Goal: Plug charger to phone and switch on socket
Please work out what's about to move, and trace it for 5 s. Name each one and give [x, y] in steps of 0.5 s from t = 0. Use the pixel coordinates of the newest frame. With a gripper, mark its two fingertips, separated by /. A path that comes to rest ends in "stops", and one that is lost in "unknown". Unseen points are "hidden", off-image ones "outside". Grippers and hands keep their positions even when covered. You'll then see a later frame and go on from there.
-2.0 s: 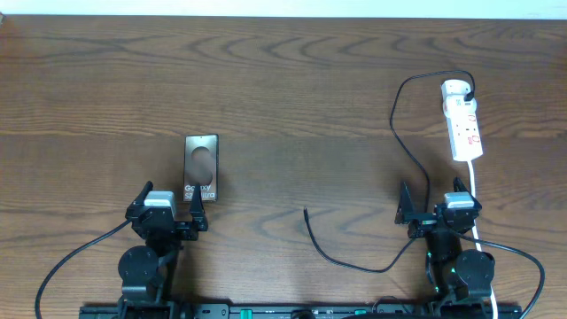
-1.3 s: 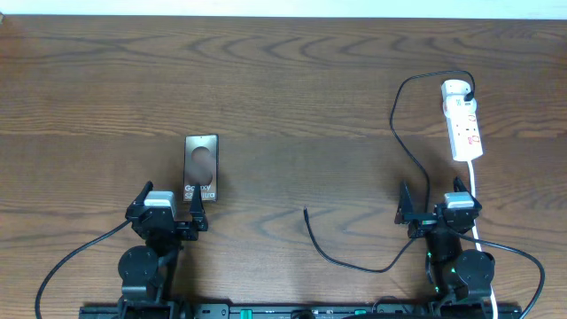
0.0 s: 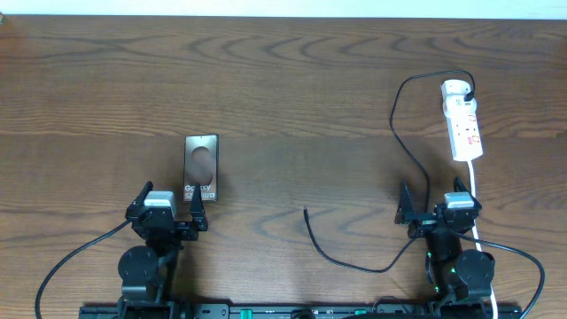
robot's left gripper: [156, 186]/[199, 188] [156, 186]/[199, 188] [156, 186]/[199, 188] [161, 185]/[203, 188] [153, 149]/[199, 151] [170, 125]/[210, 121] [180, 145]/[218, 140] [184, 162]/[220, 159] [188, 169]/[224, 168] [188, 161]/[223, 161] [186, 164]/[222, 165]

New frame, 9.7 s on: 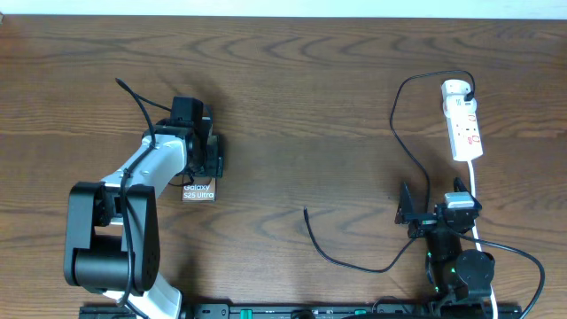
Galaxy smartphone: [199, 167] [199, 166] [198, 164] [198, 137] [208, 134] [217, 130] [218, 124] [220, 119] [195, 133] [175, 144] [175, 144]
robot's left gripper: [189, 167]/[218, 169] [189, 167]/[218, 169] [188, 168]/[217, 170] [185, 137]/[217, 133] [206, 139]/[221, 115] [223, 144]/[218, 107] [230, 138]/[218, 100] [227, 135]/[215, 98] [195, 134]/[204, 106] [166, 154]/[185, 127] [163, 154]/[182, 128]

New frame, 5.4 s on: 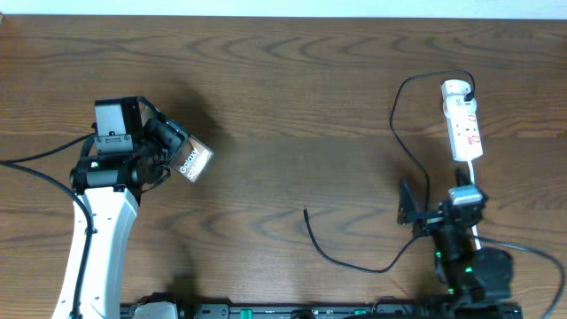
Galaxy smartphone: [175, 144] [174, 146] [175, 149] [180, 154] [184, 159] [189, 160] stops
robot's left gripper: [163, 154]/[182, 127] [163, 155]/[182, 128] [169, 167]/[179, 134] [177, 175]/[175, 141] [190, 175]/[185, 141] [192, 176]/[188, 142] stops
robot's right gripper: [402, 177]/[453, 168] [338, 101]/[358, 79] [275, 118]/[275, 119] [229, 149]/[232, 146] [211, 156]/[218, 152] [199, 160]/[209, 155] [198, 156]/[208, 152] [194, 158]/[204, 154] [196, 157]/[202, 154] [194, 160]/[199, 158] [195, 158]/[198, 157]

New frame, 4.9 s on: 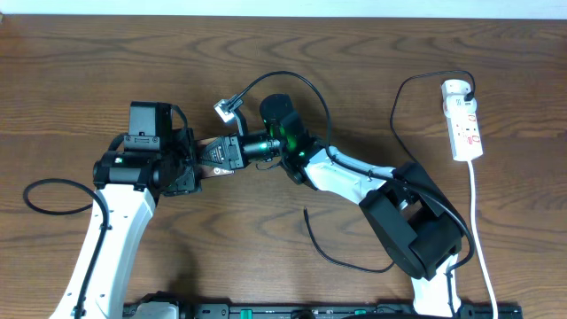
Galaxy smartphone: [193, 159] [192, 159] [193, 158] [193, 159] [194, 158] [198, 153] [204, 148] [220, 132] [231, 113] [238, 93] [236, 83]
robot's left gripper: [196, 176]/[192, 142] [196, 176]/[191, 141] [196, 175]/[191, 141] [196, 178]/[191, 138] [197, 177]/[193, 137] [202, 168]/[201, 129] [206, 168]/[206, 128] [207, 165]/[208, 125] [218, 134]/[228, 98] [217, 110]/[228, 78] [206, 94]/[218, 62]
robot's right gripper: [195, 159]/[198, 157] [197, 156]/[198, 156] [197, 155]/[198, 155] [197, 157]/[197, 157] [198, 156]/[198, 156] [203, 149]/[204, 149] [210, 143]/[210, 143] [227, 128]/[227, 128] [251, 110]/[251, 110] [255, 82]/[255, 82] [242, 82]/[242, 83]

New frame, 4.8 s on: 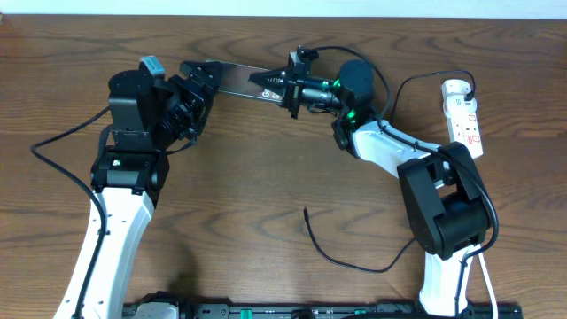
Galaxy smartphone: [242, 81] [227, 86] [216, 90] [214, 86] [214, 85] [214, 85] [214, 83] [214, 83] [214, 84] [214, 86] [214, 89]
robot's left gripper: [210, 95]/[221, 64] [203, 90]/[214, 58] [202, 89]/[212, 57] [204, 84]/[208, 62] [203, 78]/[205, 68] [204, 72]/[204, 69] [203, 71]/[204, 69] [203, 71]/[203, 69] [203, 72]/[203, 70] stops
robot's right gripper: [250, 80]/[250, 81] [234, 85]/[234, 85] [224, 87]/[223, 88] [224, 85]/[224, 86] [224, 85]/[224, 86] [224, 84]/[224, 84] [223, 84]/[223, 84] [223, 84]/[223, 84] [223, 83]/[222, 87] [223, 81]/[221, 90] [223, 68]/[219, 103]

